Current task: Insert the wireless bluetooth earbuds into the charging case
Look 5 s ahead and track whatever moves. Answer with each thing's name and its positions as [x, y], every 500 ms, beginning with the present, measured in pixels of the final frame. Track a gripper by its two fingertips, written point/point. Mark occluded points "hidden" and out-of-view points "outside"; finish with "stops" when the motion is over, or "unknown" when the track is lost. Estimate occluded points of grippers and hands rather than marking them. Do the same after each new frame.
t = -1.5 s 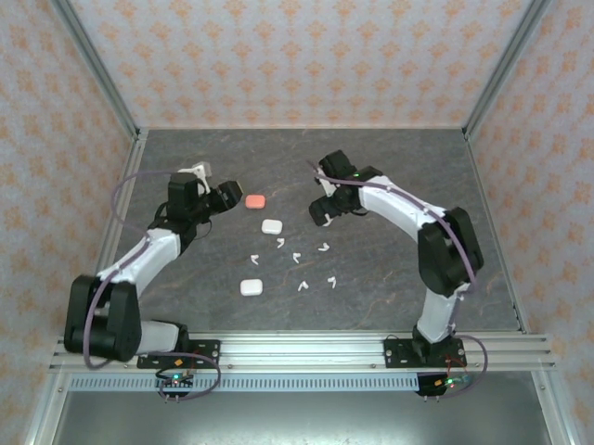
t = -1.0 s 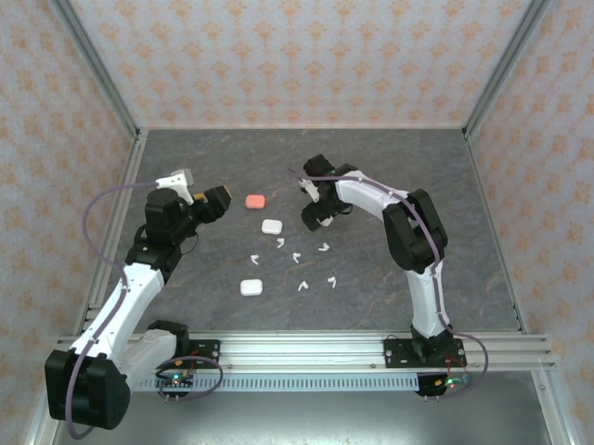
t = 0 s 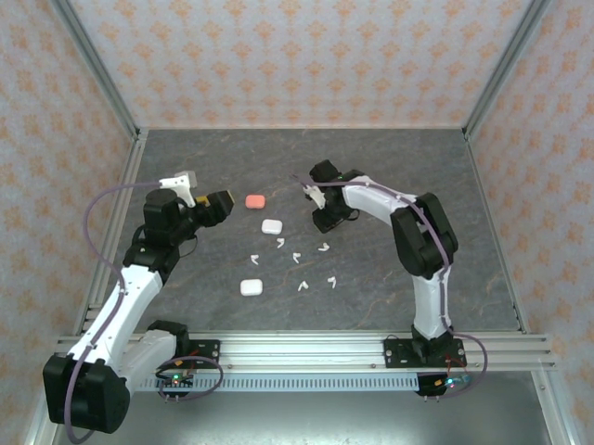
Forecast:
white charging case: hidden hidden hidden hidden hidden [291, 205] [289, 207] [288, 206] [288, 209] [276, 219] [273, 221]
robot's left gripper: [208, 199]/[229, 194] [243, 193]/[258, 193] [274, 196]/[286, 199] [288, 200]/[297, 204] [293, 204]/[296, 206] [286, 207]/[288, 210] [284, 206]/[286, 209] [282, 205]/[285, 209] [284, 209]/[286, 213] [273, 222]/[275, 227] [268, 222]/[271, 227]
robot's right gripper: [324, 226]/[332, 219] [311, 210]/[320, 201] [299, 212]/[306, 200] [297, 212]/[304, 200] [295, 218]/[306, 197] [308, 215]/[325, 186] [298, 214]/[311, 192] [296, 206]/[309, 187] [302, 194]/[316, 177] [323, 213]/[335, 209] [302, 243]/[313, 239]

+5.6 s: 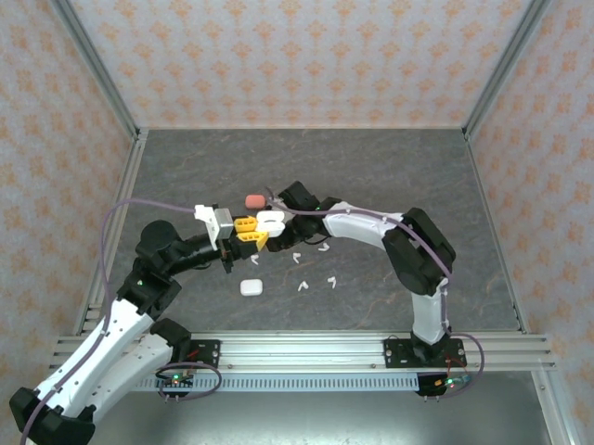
white charging case: [270, 223] [268, 225] [268, 225] [269, 225] [269, 225] [269, 224] [272, 217] [280, 214] stops
white earbud: [254, 260] [254, 260] [254, 260] [254, 260] hidden [266, 256] [300, 209] [294, 208] [284, 209] [277, 211] [277, 214]
robot's left gripper: [265, 226]/[267, 231] [263, 228]/[265, 234] [263, 228]/[265, 234] [264, 228]/[266, 233] [264, 228]/[266, 233] [263, 227]/[265, 233] [267, 220]/[270, 225] [276, 215]/[278, 219] stops
robot's right gripper: [268, 245]/[277, 241] [243, 250]/[252, 245] [246, 257]/[254, 252] [249, 258]/[255, 253] [252, 260]/[257, 256] [266, 255]/[270, 252] [307, 203]/[312, 200] [301, 202]/[305, 198] [285, 207]/[289, 203] [278, 209]/[281, 204] [279, 214]/[283, 209]

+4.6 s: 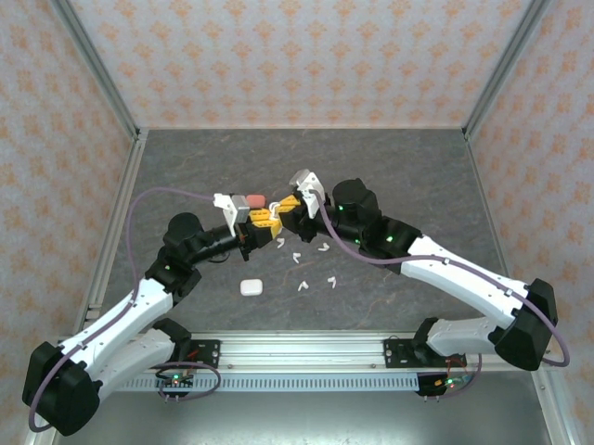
white charging case: [281, 214] [282, 216] [280, 216] [277, 217] [272, 218] [270, 219] [270, 220] [270, 220] [272, 220] [282, 219] [291, 220]
white earbud: [276, 211] [278, 215] [278, 216] [277, 217] [272, 218] [270, 219] [270, 220] [270, 220] [272, 221] [279, 220] [286, 220]
white earbud: [280, 243] [280, 243] [280, 243] [280, 243] [280, 243] [280, 243] [280, 243] [280, 243] hidden hidden [325, 203]
robot's left gripper: [278, 217]/[280, 221] [279, 218]/[281, 222] [278, 218]/[280, 222] [272, 219]/[274, 224] [265, 221]/[268, 226] [265, 222]/[267, 227] [265, 222]/[267, 227] [265, 222]/[268, 228] [265, 223]/[268, 228] [275, 219]/[277, 223] [289, 225]/[290, 229]
robot's right gripper: [278, 209]/[281, 205] [279, 215]/[283, 209] [277, 212]/[287, 199] [319, 179]/[334, 177] [287, 228]/[301, 227] [274, 236]/[287, 234] [276, 240]/[286, 238] [278, 240]/[284, 239] [292, 234]/[297, 233] [335, 198]/[339, 196] [322, 192]/[326, 187]

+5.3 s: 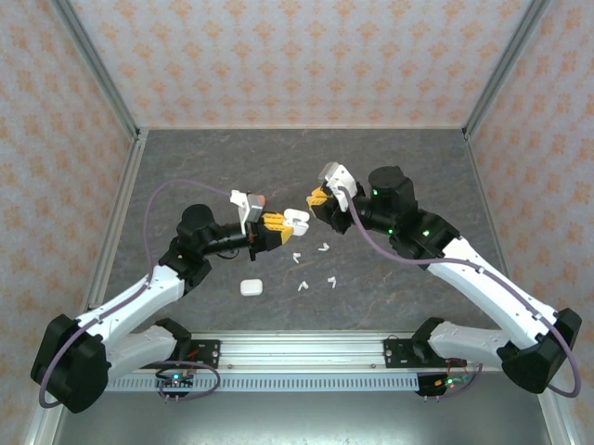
white earbud: [309, 208] [305, 215] [305, 215] [304, 217] [303, 219] [303, 221] [303, 220] [303, 220] [303, 220] hidden hidden
robot's right gripper: [310, 200]/[314, 195] [309, 210]/[312, 204] [309, 209]/[311, 203] [308, 213]/[310, 208] [307, 219]/[310, 213] [307, 222]/[311, 212] [310, 219]/[320, 199] [302, 217]/[318, 197] [297, 224]/[307, 208] stops

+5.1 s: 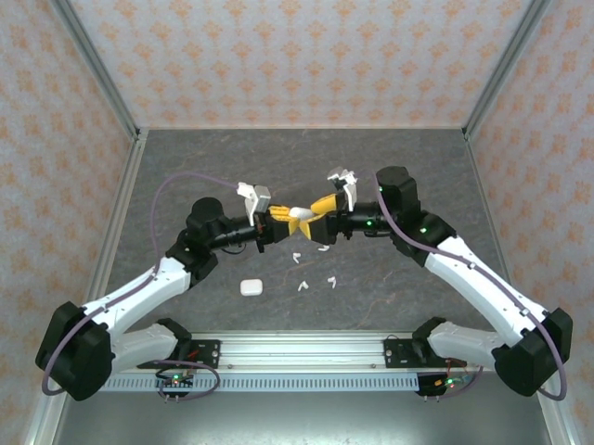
white charging case: [300, 216] [303, 202] [306, 198] [307, 202] [305, 203] [304, 204] hidden hidden hidden hidden hidden
white charging case: hidden [272, 226] [272, 226] [272, 226] [272, 226] [272, 226] [272, 226] [272, 226] [271, 227] [271, 225] [280, 210]
robot's left gripper: [296, 215]/[298, 219] [297, 195]/[300, 197] [304, 195]/[307, 195] [303, 200]/[307, 199] [294, 202]/[308, 199] [263, 181]/[278, 176] [210, 203]/[222, 192] [207, 206]/[219, 195] [208, 208]/[220, 197] [208, 207]/[220, 196] [227, 199]/[238, 193]
robot's right gripper: [302, 225]/[312, 209] [336, 196]/[366, 192] [345, 200]/[373, 206] [345, 199]/[374, 206] [345, 204]/[375, 208] [324, 206]/[355, 199] [271, 228]/[293, 210] [263, 235]/[280, 217] [267, 239]/[279, 224] [271, 239]/[278, 230] [285, 217]/[292, 208]

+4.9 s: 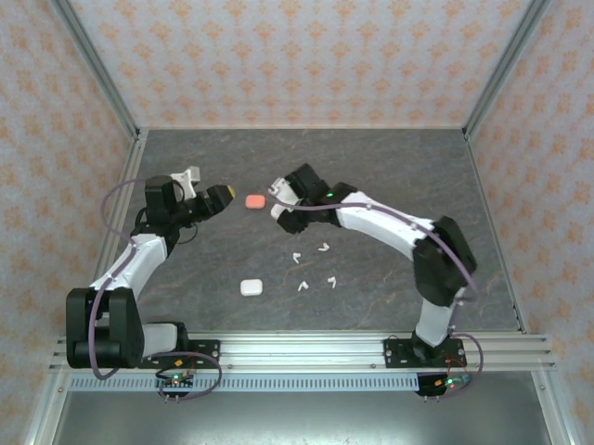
white charging case: [279, 212] [288, 198] [289, 200] [290, 202] [291, 203] [291, 206] [291, 208] [292, 207] [286, 212] [275, 214] [273, 214]
robot's left gripper: [222, 200]/[234, 193] [268, 197]/[277, 196] [284, 200]/[290, 200] [286, 202]/[289, 203] [286, 203]/[288, 204] [289, 209]/[291, 212] [288, 208]/[290, 212] [287, 210]/[289, 213] [282, 216]/[284, 219] [270, 218]/[272, 223] [268, 218]/[270, 223]
robot's right gripper: [284, 222]/[291, 213] [291, 207]/[298, 197] [290, 209]/[297, 198] [291, 209]/[298, 198] [292, 215]/[310, 189] [301, 210]/[317, 186] [301, 208]/[315, 189] [303, 199]/[320, 182] [317, 202]/[330, 192] [305, 237]/[316, 232] [285, 245]/[294, 240]

